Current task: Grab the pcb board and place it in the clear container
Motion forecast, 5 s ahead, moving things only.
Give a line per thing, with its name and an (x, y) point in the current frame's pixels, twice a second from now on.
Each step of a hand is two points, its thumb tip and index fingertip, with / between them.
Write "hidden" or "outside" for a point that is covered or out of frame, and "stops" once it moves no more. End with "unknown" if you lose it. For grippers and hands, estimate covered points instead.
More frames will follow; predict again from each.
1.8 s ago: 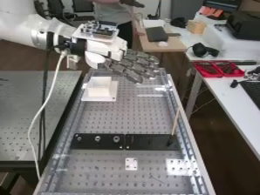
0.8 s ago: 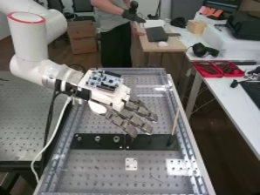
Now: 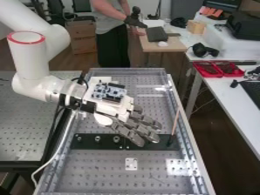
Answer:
five-fingered robot hand: (129, 126)/(141, 116) (131, 129)/(142, 120) (131, 132)/(142, 124) (131, 135)/(142, 128) (131, 138)/(141, 132) (131, 138)/(141, 133) (131, 137)/(141, 133) (131, 137)/(140, 134) (131, 138)/(139, 135) (131, 138)/(138, 136) (131, 134)/(138, 132)
human hand, in black glove on the left: (141, 25)/(147, 27) (142, 27)/(148, 29) (142, 29)/(148, 31) (142, 31)/(148, 32) (143, 32)/(148, 33) (143, 32)/(148, 34) (143, 32)/(149, 33) (144, 32)/(149, 33) (144, 33)/(148, 34) (143, 33)/(148, 34) (143, 28)/(148, 29)

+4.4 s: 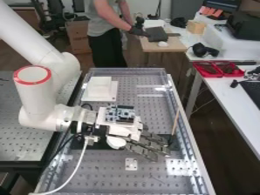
five-fingered robot hand: (131, 139)/(138, 137) (131, 135)/(138, 133) (132, 126)/(139, 124) (134, 94)/(142, 92) (139, 64)/(146, 63) (145, 62)/(150, 61) (144, 67)/(150, 66) (146, 73)/(153, 72) (147, 79)/(156, 78) (148, 81)/(160, 78) (143, 71)/(159, 65)
human hand, in black glove on the left: (143, 34)/(148, 35) (143, 29)/(148, 30) (142, 22)/(147, 23) (142, 12)/(146, 12) (145, 9)/(149, 10) (146, 17)/(151, 17) (146, 17)/(151, 17) (146, 17)/(152, 18) (147, 18)/(153, 19) (146, 15)/(153, 15) (145, 9)/(152, 10)
human hand, bare on the right: (140, 32)/(145, 35) (140, 32)/(145, 35) (140, 32)/(145, 34) (141, 31)/(145, 34) (141, 31)/(145, 34) (141, 30)/(144, 34) (142, 30)/(145, 34) (142, 30)/(145, 34) (142, 31)/(145, 34) (143, 29)/(145, 33) (146, 28)/(148, 32)

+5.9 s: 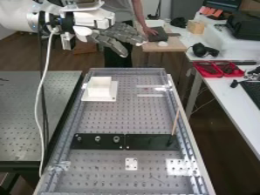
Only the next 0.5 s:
five-fingered robot hand: (114, 36)/(137, 32) (109, 30)/(135, 26)

